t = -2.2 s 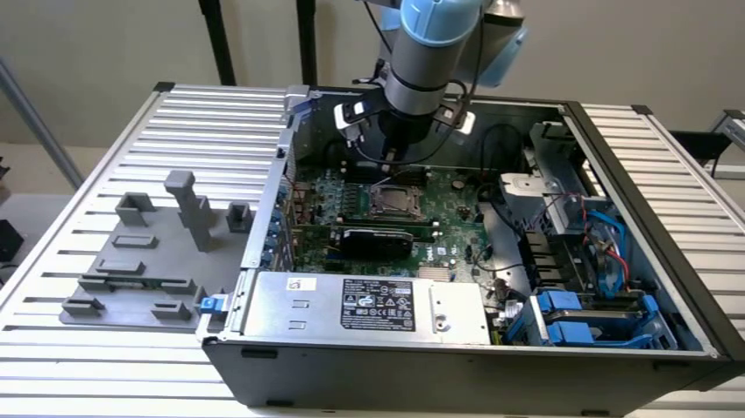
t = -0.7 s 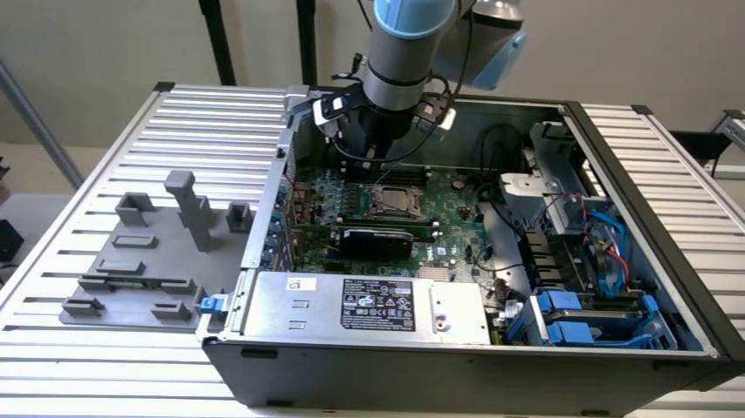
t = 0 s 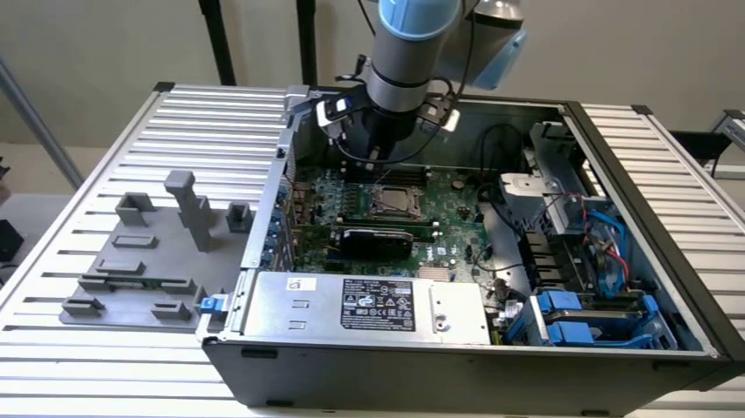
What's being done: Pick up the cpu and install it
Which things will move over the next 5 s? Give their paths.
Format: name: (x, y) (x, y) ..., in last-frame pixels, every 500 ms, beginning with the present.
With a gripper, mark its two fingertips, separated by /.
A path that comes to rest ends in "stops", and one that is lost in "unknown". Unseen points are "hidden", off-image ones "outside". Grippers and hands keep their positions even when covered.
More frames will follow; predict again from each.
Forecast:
gripper: (374, 175)/(374, 175) (375, 177)/(375, 177) (378, 177)/(378, 177) (382, 178)/(382, 178) (384, 179)/(384, 178) (385, 179)/(386, 178) (386, 178)/(386, 178) (387, 179)/(388, 178) stops

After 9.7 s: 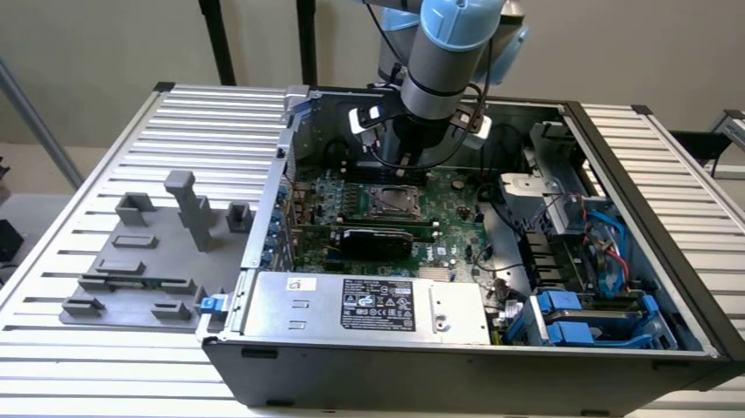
gripper: (400, 181)/(400, 180) (400, 181)/(400, 180) (400, 181)/(400, 180) (400, 182)/(400, 182) (399, 182)/(399, 182) (394, 184)/(394, 184) (389, 186)/(389, 186) (388, 188)/(388, 187) (389, 189)/(389, 188) (388, 192)/(389, 191) (383, 193)/(383, 193)

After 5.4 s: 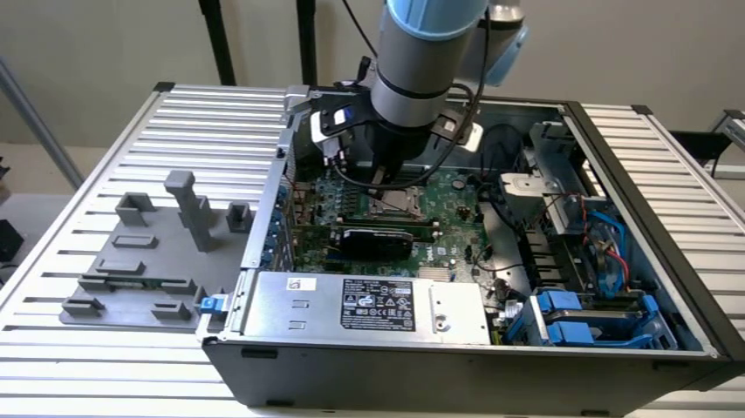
gripper: (380, 196)/(380, 196) (377, 200)/(378, 200) (376, 204)/(376, 204) (371, 206)/(371, 206) (370, 208)/(370, 208) (368, 210)/(369, 210) (366, 212)/(366, 212) stops

